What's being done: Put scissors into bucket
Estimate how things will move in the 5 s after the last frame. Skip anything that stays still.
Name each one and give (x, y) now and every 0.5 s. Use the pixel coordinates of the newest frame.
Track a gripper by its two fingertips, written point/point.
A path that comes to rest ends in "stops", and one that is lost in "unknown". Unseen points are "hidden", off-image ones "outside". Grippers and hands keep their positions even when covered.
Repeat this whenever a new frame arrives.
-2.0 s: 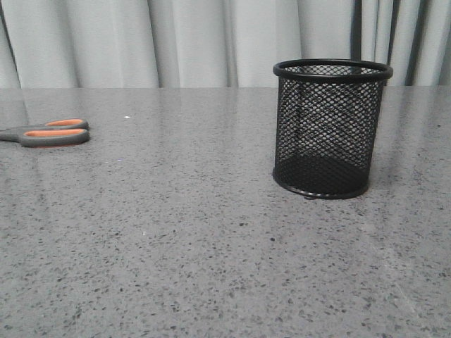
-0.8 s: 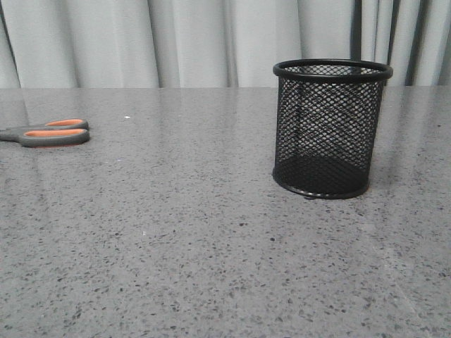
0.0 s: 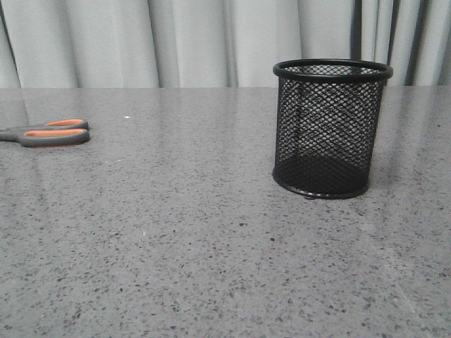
robot's left gripper: outside outside outside outside outside outside outside outside outside (14, 115)/outside (3, 122)/outside

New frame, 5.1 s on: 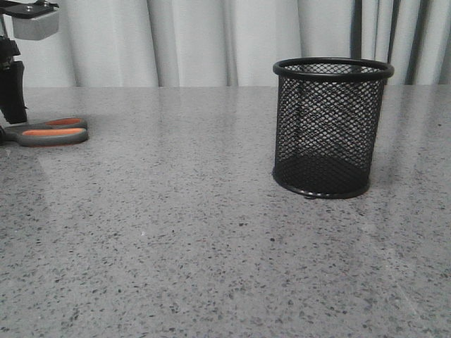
gray and orange scissors: (21, 134) (21, 134) (23, 134) (26, 132) (17, 71) hidden hidden hidden hidden hidden hidden
robot's left gripper: (4, 125)/outside (13, 124)/outside (10, 134)/outside (9, 133)/(1, 139) outside outside outside stops

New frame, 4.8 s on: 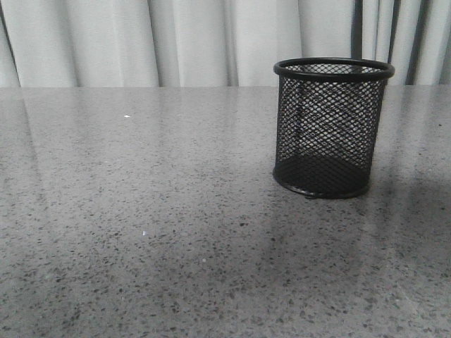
gray and orange scissors: hidden hidden hidden (352, 1) (358, 22) (364, 42) (369, 62) (371, 63) (373, 65) stops

